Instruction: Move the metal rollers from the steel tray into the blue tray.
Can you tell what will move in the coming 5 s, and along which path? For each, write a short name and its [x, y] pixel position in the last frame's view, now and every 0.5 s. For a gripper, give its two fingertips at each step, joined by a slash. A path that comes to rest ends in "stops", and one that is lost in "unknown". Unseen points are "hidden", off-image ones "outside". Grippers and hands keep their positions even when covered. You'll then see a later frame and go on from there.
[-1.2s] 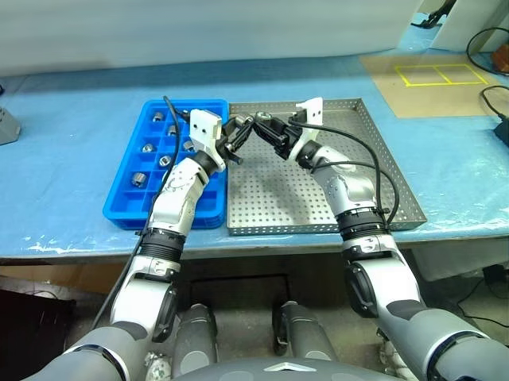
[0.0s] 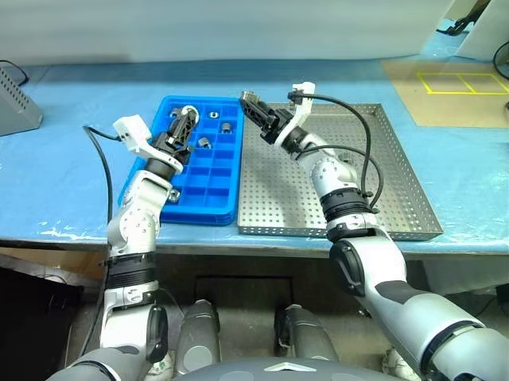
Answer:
metal roller: [249, 98] [227, 134] [206, 161] [207, 170] [212, 174] [207, 175] hidden hidden hidden hidden [184, 182]
metal roller: [189, 113] [165, 131] [138, 147] [127, 152] [153, 147] [195, 141] [212, 153] [213, 158] hidden hidden hidden
metal roller: [345, 159] [349, 161] [355, 163] [362, 166] [361, 166] [355, 163] hidden hidden hidden hidden [326, 160]
left gripper: [182, 112]/[194, 113] [157, 130]/[173, 131] [130, 146]/[149, 147] [118, 151]/[138, 152] [145, 146]/[162, 148] [187, 140]/[203, 144] [203, 150]/[219, 154] [203, 152]/[220, 156] [203, 140]/[228, 151] [209, 131]/[234, 145] [214, 122]/[241, 139]
right gripper: [241, 101]/[253, 94] [220, 139]/[231, 130] [201, 169]/[211, 156] [198, 176]/[211, 158] [209, 152]/[228, 134] [236, 118]/[260, 108] [257, 122]/[282, 114] [261, 122]/[286, 114] [272, 130]/[294, 121] [289, 143]/[305, 132] [305, 155]/[315, 142]

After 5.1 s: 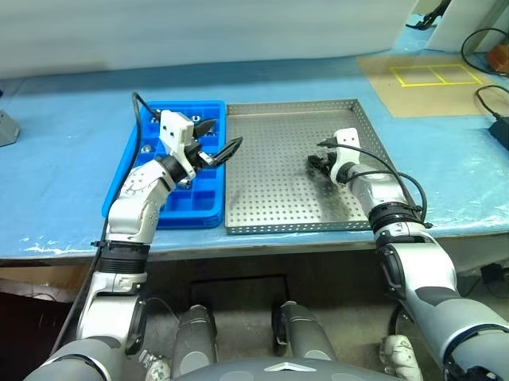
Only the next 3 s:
metal roller: [184, 182] [192, 179] [203, 176] [214, 172] [215, 172] [210, 173] [205, 175]
metal roller: hidden hidden hidden [243, 156] [243, 156] [237, 157] [232, 157]
metal roller: [326, 160] [298, 166] [267, 176] [235, 187] [233, 196] [229, 197] [225, 198]
left gripper: [216, 120]/[242, 138] [193, 130]/[221, 148] [168, 141]/[199, 158] [144, 152]/[177, 168] [177, 136]/[207, 157] [187, 130]/[217, 146] [199, 127]/[227, 146]
right gripper: [309, 158]/[317, 144] [281, 169]/[287, 154] [253, 183]/[256, 167] [226, 197]/[226, 179] [231, 166]/[238, 146] [253, 123]/[270, 111] [269, 121]/[290, 111]

